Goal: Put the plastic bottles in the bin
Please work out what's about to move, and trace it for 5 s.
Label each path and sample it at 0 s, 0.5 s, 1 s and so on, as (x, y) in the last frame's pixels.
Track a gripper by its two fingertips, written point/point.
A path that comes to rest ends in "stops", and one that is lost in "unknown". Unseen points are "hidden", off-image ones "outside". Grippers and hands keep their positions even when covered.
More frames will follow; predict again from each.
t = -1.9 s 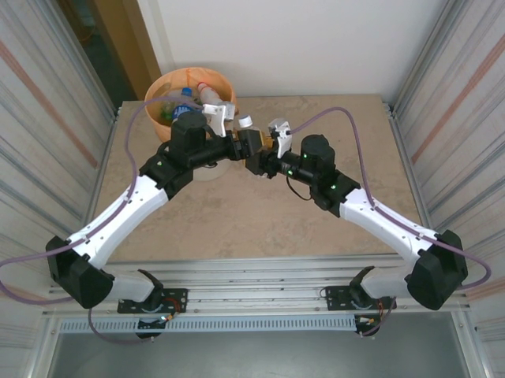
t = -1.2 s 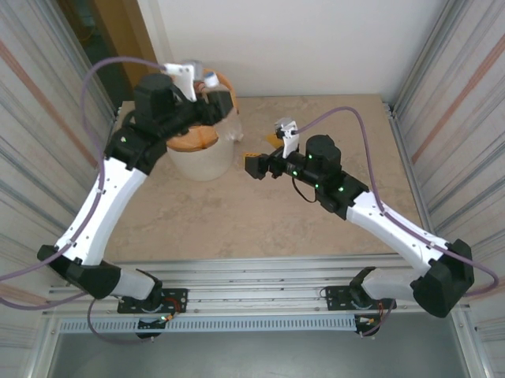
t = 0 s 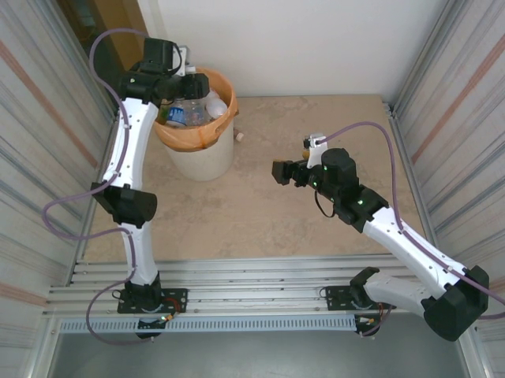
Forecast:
clear bottle with white cap: (193, 102) (191, 106) (190, 106) (190, 106) (190, 107) (190, 107) (190, 107) (190, 107) (189, 108) stops
robot's left gripper: (184, 87)/(204, 86) (179, 77)/(196, 76) (183, 87)/(194, 86) (184, 91)/(198, 90) (169, 97)/(192, 96) (167, 110)/(191, 108) (167, 113)/(191, 109) (168, 111)/(191, 107) (163, 111)/(187, 107) (162, 112)/(186, 108) (163, 115)/(187, 111)
robot's right gripper: (276, 161)/(303, 154) (278, 159)/(304, 153) (279, 147)/(305, 146) (268, 132)/(284, 133) (252, 121)/(263, 122) (241, 123)/(250, 125) (237, 127)/(245, 130) (234, 130)/(241, 133) (232, 138)/(239, 139) (232, 144)/(240, 144) (237, 154)/(246, 152)

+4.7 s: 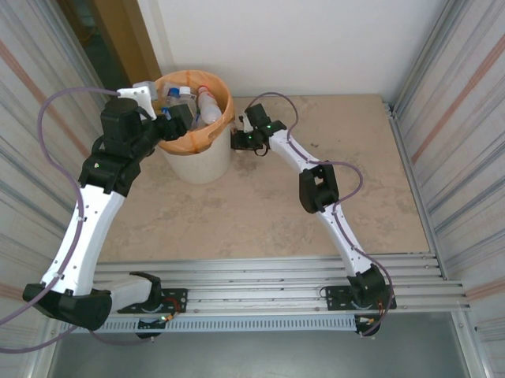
brown-labelled bottle: (226, 128) (230, 130) (236, 128) (248, 120) (252, 109) (228, 95) (214, 102) (203, 85) (198, 68) (198, 72) (198, 76)
robot's left gripper: (162, 113)/(186, 108) (163, 115)/(187, 111) (162, 115)/(187, 110) (174, 118)/(200, 114) (204, 125)/(231, 123) (197, 111)/(224, 109) (210, 100)/(225, 95) (196, 80)/(207, 74) (186, 64)/(197, 56) (191, 73)/(202, 65) (186, 76)/(202, 65)
robot's right gripper: (233, 145)/(241, 145) (237, 155)/(247, 153) (248, 159)/(255, 158) (273, 148)/(281, 148) (257, 133)/(266, 131) (237, 125)/(244, 120) (227, 132)/(234, 126) (239, 131)/(263, 119) (266, 135)/(293, 127) (267, 139)/(293, 132) (266, 138)/(291, 132)

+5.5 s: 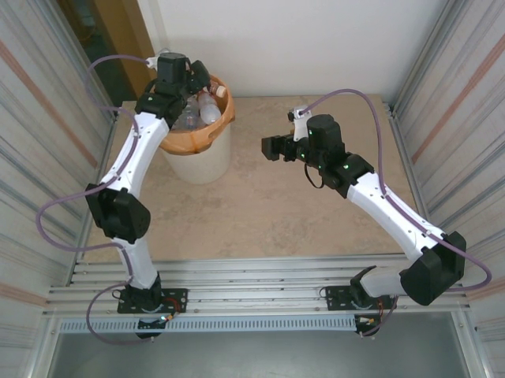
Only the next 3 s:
robot's left gripper: (173, 87)/(197, 71) (168, 95)/(197, 83) (157, 175)/(188, 173) (131, 196)/(161, 191) (147, 185)/(175, 186) (159, 181)/(185, 184) (160, 175)/(185, 178)
robot's right gripper: (266, 139)/(291, 132) (277, 142)/(305, 136) (329, 164)/(361, 166) (356, 186)/(386, 194) (343, 180)/(369, 185) (337, 176)/(363, 178) (337, 175)/(362, 177)

